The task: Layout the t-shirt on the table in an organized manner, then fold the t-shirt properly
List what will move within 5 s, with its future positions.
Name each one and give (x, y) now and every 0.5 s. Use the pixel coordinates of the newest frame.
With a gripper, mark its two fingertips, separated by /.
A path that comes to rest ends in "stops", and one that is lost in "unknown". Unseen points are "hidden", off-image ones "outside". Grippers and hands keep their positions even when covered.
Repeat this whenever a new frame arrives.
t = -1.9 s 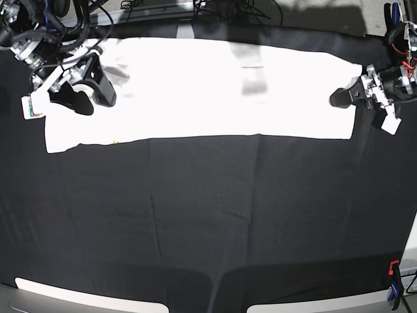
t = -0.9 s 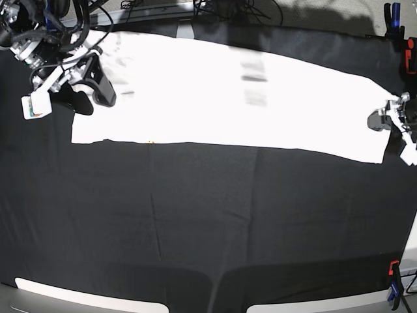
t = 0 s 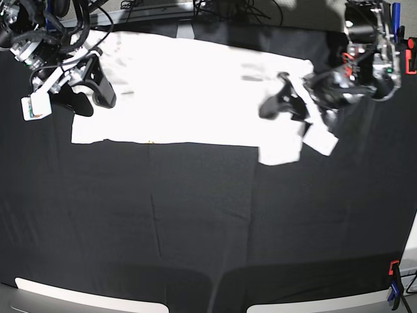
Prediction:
robot's left gripper: (260, 115)/(259, 114) (243, 115)/(242, 114) (243, 116)/(232, 106) (241, 114)/(230, 104) (241, 114)/(230, 104) (241, 116)/(230, 106) stops
robot's right gripper: (108, 105)/(89, 114) (109, 105)/(89, 114) (108, 106)/(89, 115) (88, 106)/(68, 112) (77, 104)/(64, 102) (91, 103)/(82, 99) (84, 101)/(77, 99) (75, 101)/(68, 98) (96, 104)/(89, 101) (97, 105)/(89, 102) (99, 104)/(97, 103)

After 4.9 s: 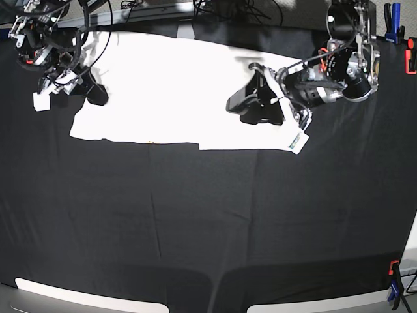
white t-shirt: (188, 93) (163, 106) (152, 113) (169, 111) (189, 108) (195, 108) stops
robot's left gripper: (241, 119)/(230, 109) (241, 119)/(230, 109) (241, 119)/(230, 109) (241, 119)/(230, 109) (241, 119)/(230, 109) (273, 131)/(260, 123) (302, 139)/(288, 135) (302, 139)/(288, 135) (261, 166)/(246, 153) (153, 118)/(141, 105) (185, 92)/(174, 81)
robot's right gripper: (101, 105)/(95, 102) (55, 128)/(54, 128) (69, 149)/(68, 148) (117, 144)/(116, 144) (204, 134)/(202, 135) (223, 135)/(222, 136) (233, 143)/(224, 149) (234, 170)/(226, 177) (132, 201)/(123, 202) (66, 175)/(57, 175) (67, 175)/(58, 175)

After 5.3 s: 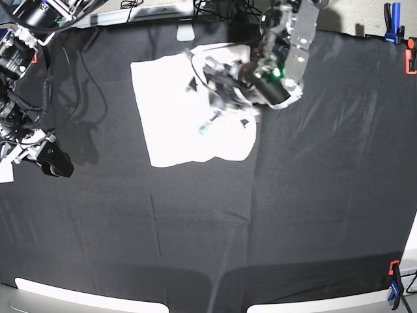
white t-shirt: (195, 106) (199, 107) (203, 108) (206, 108) (206, 108) (214, 107) (222, 105) (228, 104) stops
robot's left gripper: (202, 104)/(189, 93) (269, 112)/(255, 104) (208, 107)/(194, 96) (202, 70)/(190, 58) (214, 68)/(202, 59) (283, 114)/(270, 107) (293, 125)/(279, 119) (282, 118)/(269, 112) (284, 141)/(271, 135) (285, 147)/(272, 141) (309, 152)/(296, 148)
robot's right gripper: (67, 175)/(58, 175) (72, 179)/(64, 180) (163, 192)/(151, 197) (193, 184)/(181, 191) (198, 161)/(187, 165) (187, 153)/(178, 156) (184, 120)/(174, 125) (192, 102)/(182, 108) (194, 99)/(184, 104) (190, 103)/(180, 109) (121, 127)/(110, 130)

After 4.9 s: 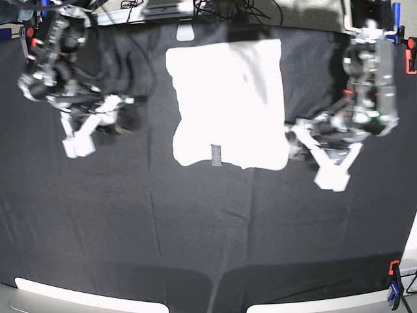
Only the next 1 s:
robot's left gripper: (308, 160)/(295, 157) (314, 99)/(300, 91) outside
robot's right gripper: (127, 130)/(116, 133) (118, 79)/(105, 85) outside

